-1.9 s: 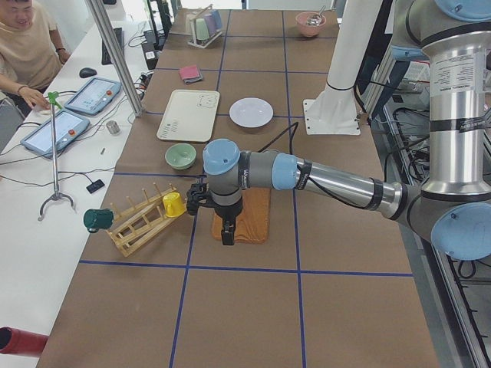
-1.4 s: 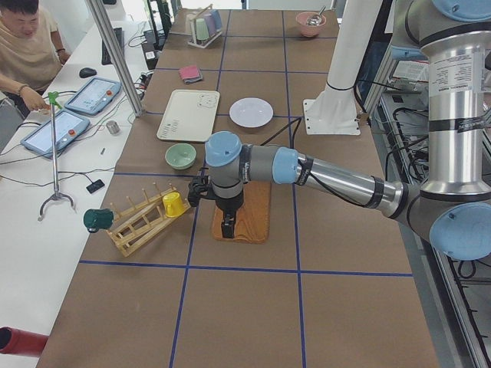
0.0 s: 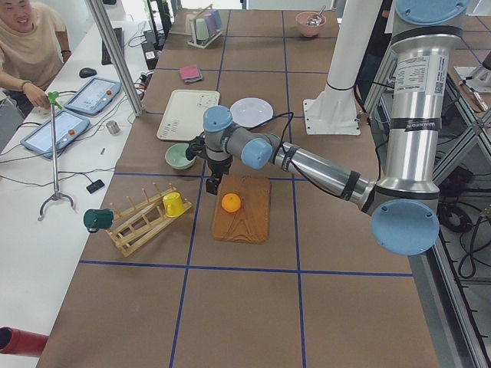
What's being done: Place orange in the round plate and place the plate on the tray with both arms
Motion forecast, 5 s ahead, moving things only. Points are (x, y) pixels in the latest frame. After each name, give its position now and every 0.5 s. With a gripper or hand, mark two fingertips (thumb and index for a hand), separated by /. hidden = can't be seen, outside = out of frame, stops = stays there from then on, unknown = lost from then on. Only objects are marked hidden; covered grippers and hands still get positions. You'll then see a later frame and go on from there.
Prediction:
orange: (231, 202) (231, 202) (231, 202) (231, 202) (231, 200) (229, 189) (223, 166) (231, 147) (239, 128) (247, 108) (246, 110)
hand on the left: (46, 97)/(48, 107) (47, 97)/(48, 107) (47, 99)/(48, 108) (46, 102)/(48, 111) (41, 101)/(44, 110) (25, 86)/(24, 94) (8, 61)/(8, 69) (20, 76)/(21, 83) (33, 90)/(35, 98) (45, 105)/(49, 112) (45, 105)/(49, 112)
robot's left gripper: (215, 194)/(225, 175) (218, 202)/(228, 184) (221, 206)/(230, 189) (223, 212)/(232, 195) (226, 214)/(235, 197) (227, 208)/(234, 195) (220, 175)/(226, 162) (230, 130)/(232, 119) (243, 114)/(244, 104) (247, 115)/(248, 105) (245, 111)/(246, 99)

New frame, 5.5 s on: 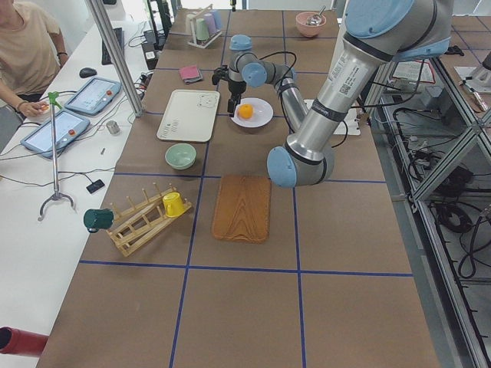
orange: (245, 111) (245, 111) (245, 111) (245, 111) (245, 111) (245, 111) (245, 111) (244, 112) (240, 112) (235, 111) (229, 107)
white round plate: (251, 113) (251, 113) (251, 113) (251, 113) (251, 113) (251, 113) (251, 113) (249, 113) (245, 113) (240, 110) (235, 103)
hand on the left: (45, 104)/(49, 111) (45, 105)/(50, 112) (45, 107)/(50, 113) (45, 107)/(50, 113) (41, 104)/(46, 110) (32, 98)/(36, 105) (23, 93)/(27, 100) (22, 92)/(26, 99) (31, 98)/(34, 105) (39, 101)/(42, 109) (45, 103)/(49, 110)
hand on the right: (61, 64)/(65, 65) (61, 64)/(64, 66) (59, 65)/(63, 68) (50, 68)/(56, 68) (47, 68)/(54, 69) (52, 67)/(57, 68) (56, 66)/(61, 68) (59, 66)/(63, 68) (58, 66)/(62, 68) (57, 68)/(61, 70) (55, 70)/(59, 72)
robot's left gripper: (232, 118)/(238, 106) (199, 153)/(214, 142) (191, 200)/(209, 186) (191, 239)/(204, 215) (196, 248)/(204, 220) (200, 251)/(208, 223) stops
robot's right gripper: (235, 12)/(233, 7) (227, 24)/(229, 20) (226, 33)/(232, 33) (234, 54)/(240, 54) (246, 70)/(253, 72) (257, 90)/(264, 91) (259, 102)/(265, 102) (257, 106)/(262, 106) (255, 105)/(257, 105) (248, 96)/(248, 97) (243, 88)/(243, 89)

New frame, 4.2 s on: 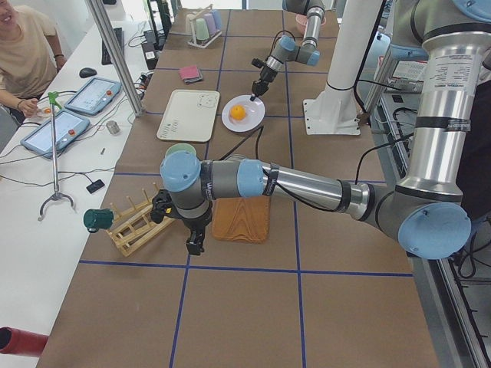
orange: (238, 113) (232, 109) (220, 107) (199, 107) (189, 111) (183, 112) stops
white round plate: (243, 113) (238, 106) (226, 102) (205, 104) (195, 108) (189, 111) stops
hand on the left: (35, 100)/(38, 108) (42, 102)/(45, 110) (46, 104)/(50, 111) (46, 104)/(51, 111) (46, 104)/(51, 111) (46, 104)/(50, 111) (46, 104)/(50, 111) stops
hand on the right: (58, 67)/(62, 68) (56, 69)/(60, 71) (55, 70)/(60, 72) (57, 65)/(62, 67) (62, 52)/(67, 54) (66, 44)/(71, 46) (69, 48)/(75, 49) (71, 51)/(79, 51) (72, 51)/(80, 51) (70, 51)/(78, 51) (67, 56)/(74, 56)
robot's left gripper: (201, 250)/(208, 222) (200, 249)/(208, 221) (200, 249)/(208, 221) (200, 248)/(208, 221) (200, 248)/(208, 220) (200, 246)/(208, 219) (203, 249)/(209, 221) (203, 253)/(210, 226) (204, 255)/(212, 228) (208, 260)/(215, 232) (216, 265)/(222, 237)
robot's right gripper: (252, 101)/(253, 102) (246, 93)/(246, 93) (237, 85)/(237, 86) (210, 93)/(210, 93) (199, 97)/(200, 98) (205, 95)/(212, 98) (214, 83)/(220, 78) (214, 57)/(216, 49) (220, 32)/(217, 25) (233, 17)/(228, 10) (243, 10)/(239, 3)

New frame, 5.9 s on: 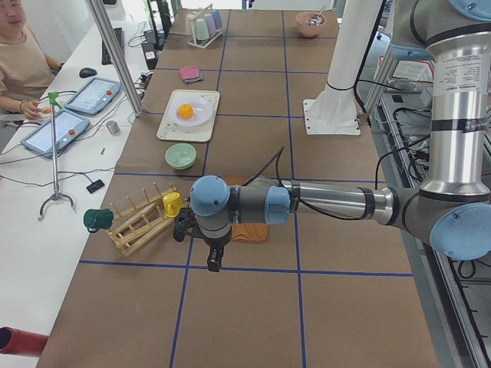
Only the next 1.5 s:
hand on the left: (40, 103)/(44, 112) (34, 101)/(40, 109) (41, 93)/(45, 104) (50, 85)/(51, 100)

